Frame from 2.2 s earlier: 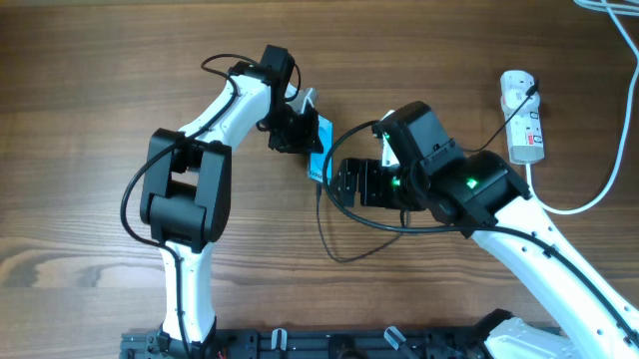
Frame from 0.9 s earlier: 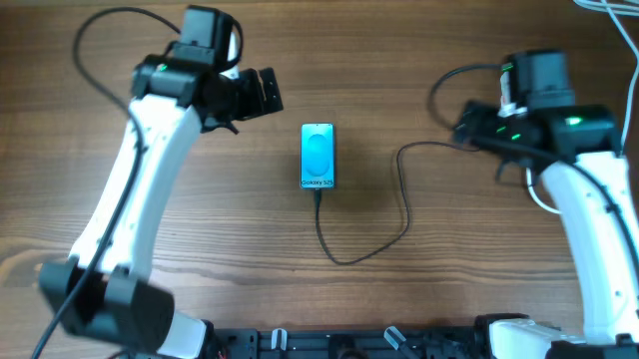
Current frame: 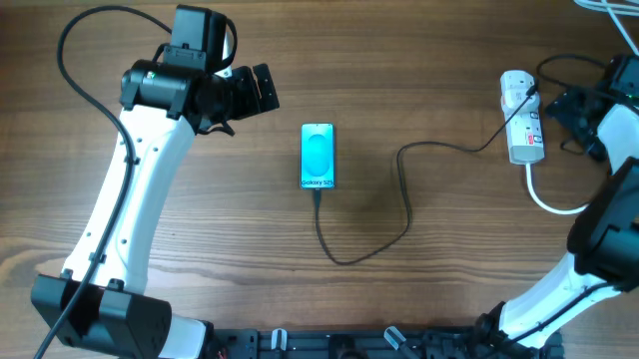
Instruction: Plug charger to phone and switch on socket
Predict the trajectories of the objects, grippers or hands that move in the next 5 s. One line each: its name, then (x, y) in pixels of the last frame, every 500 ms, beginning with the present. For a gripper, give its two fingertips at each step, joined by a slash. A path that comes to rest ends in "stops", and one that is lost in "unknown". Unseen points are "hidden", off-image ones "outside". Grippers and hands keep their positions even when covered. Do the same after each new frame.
robot's right gripper: (561, 111)/(597, 142) (550, 109)/(584, 141) (539, 113)/(572, 144) (539, 113)/(572, 144) (538, 112)/(572, 143) (537, 113)/(570, 143) (536, 113)/(570, 143) (532, 116)/(567, 146) (551, 99)/(592, 136) (511, 116)/(564, 144) (480, 197)/(542, 206)

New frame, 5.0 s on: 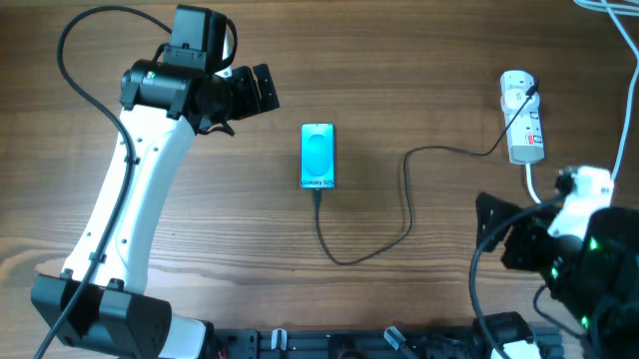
robot's right gripper: (480, 197)/(542, 206) (487, 229)/(550, 235) (478, 255)/(536, 261) (477, 256)/(537, 259) (453, 221)/(509, 209) (435, 201)/(487, 185) (441, 186)/(496, 172) (439, 189)/(492, 180) (449, 186)/(504, 180) stops

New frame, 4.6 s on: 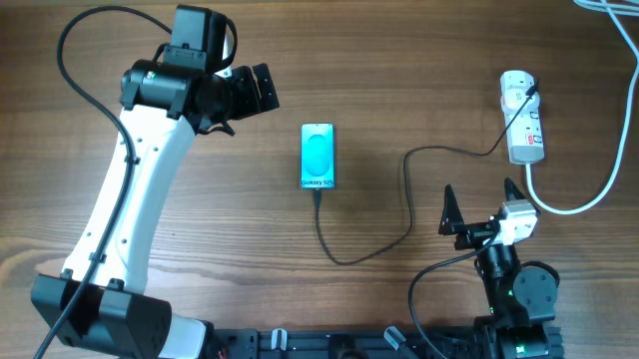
robot's left gripper: (222, 110)/(273, 94) (222, 110)/(273, 94) (221, 117)/(272, 102) (211, 156)/(263, 141) (211, 189)/(261, 182) (200, 201)/(252, 202) (212, 192)/(260, 200) (205, 186)/(252, 195) (198, 190)/(246, 195) (190, 189)/(242, 195) (169, 191)/(223, 190)

